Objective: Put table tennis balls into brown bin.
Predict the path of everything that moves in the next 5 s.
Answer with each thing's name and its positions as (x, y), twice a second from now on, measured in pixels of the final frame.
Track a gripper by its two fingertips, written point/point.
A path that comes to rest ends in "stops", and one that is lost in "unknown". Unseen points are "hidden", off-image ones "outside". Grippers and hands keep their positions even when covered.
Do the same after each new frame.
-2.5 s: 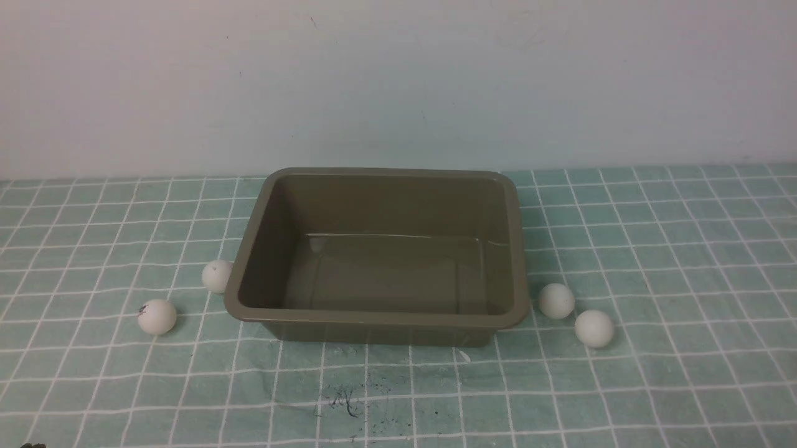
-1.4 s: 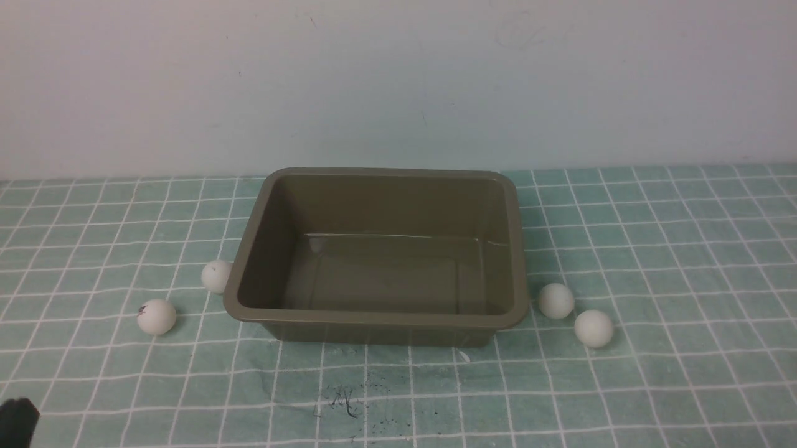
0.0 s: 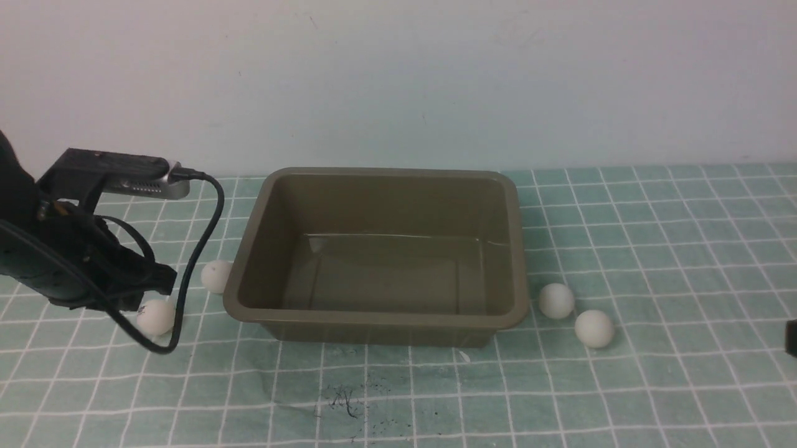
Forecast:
white table tennis ball: (156, 317) (168, 281) (180, 245) (247, 255) (337, 288) (372, 288) (401, 294) (409, 303) (403, 298) (397, 292) (403, 299)
white table tennis ball: (218, 276) (218, 276) (218, 276) (218, 276) (218, 276) (218, 276) (212, 275) (229, 269) (296, 262) (364, 254) (387, 260)
white table tennis ball: (594, 329) (594, 329) (594, 329) (594, 329) (580, 319) (511, 269) (447, 246) (405, 269) (382, 274) (359, 280) (368, 291)
white table tennis ball: (555, 300) (555, 300) (555, 300) (555, 300) (555, 300) (555, 300) (555, 300) (560, 291) (573, 268) (585, 245) (509, 247)
robot's left gripper: (126, 298)/(134, 299) (123, 305)/(177, 305) (133, 299)/(167, 299) (289, 238)/(319, 243) (235, 158)/(253, 160) (158, 221)/(162, 221) (193, 266)/(233, 265) (187, 220)/(217, 220) (302, 219)/(340, 224) (226, 113)/(228, 113) (136, 165)/(136, 165)
robot's right gripper: outside (759, 312)/(759, 312) (717, 316)/(717, 316) (614, 296)/(643, 290) (581, 326)/(613, 320) (543, 217)/(574, 215) (460, 182)/(510, 169) (626, 204)/(637, 202) (542, 288)/(589, 287) (562, 254)/(593, 253) (457, 171)/(501, 165)

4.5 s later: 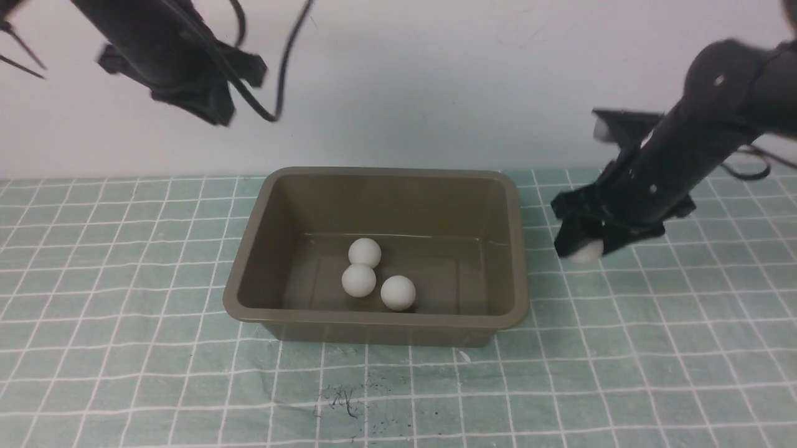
white table tennis ball: (364, 254) (387, 260) (411, 267) (432, 272) stops
white table tennis ball: (359, 280) (368, 291) (370, 297) stops
white table tennis ball: (585, 245) (509, 247) (471, 255) (468, 265) (467, 273) stops
robot's left gripper: (226, 113)/(228, 113) (136, 165)/(136, 165) (103, 320)/(103, 320) (81, 269)/(81, 269) (57, 307)/(57, 307) outside outside outside stops
robot's right gripper: (562, 254)/(593, 253) (457, 171)/(501, 165) (649, 30)/(656, 28) outside outside outside outside outside outside outside outside

